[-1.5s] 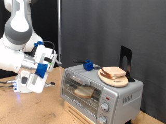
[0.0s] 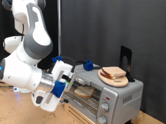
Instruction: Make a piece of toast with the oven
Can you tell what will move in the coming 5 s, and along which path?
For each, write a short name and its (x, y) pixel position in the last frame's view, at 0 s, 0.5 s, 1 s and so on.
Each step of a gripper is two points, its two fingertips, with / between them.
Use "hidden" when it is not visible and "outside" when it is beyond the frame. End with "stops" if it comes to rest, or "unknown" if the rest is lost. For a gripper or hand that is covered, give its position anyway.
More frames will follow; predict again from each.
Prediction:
gripper: (68, 101)/(76, 84) (72, 102)/(78, 85) (76, 120)/(84, 102) outside/(87, 116) outside/(93, 116) outside/(99, 116) outside/(102, 116) outside/(104, 116) outside/(104, 116) (102, 123)/(103, 120) (102, 123)/(103, 120)

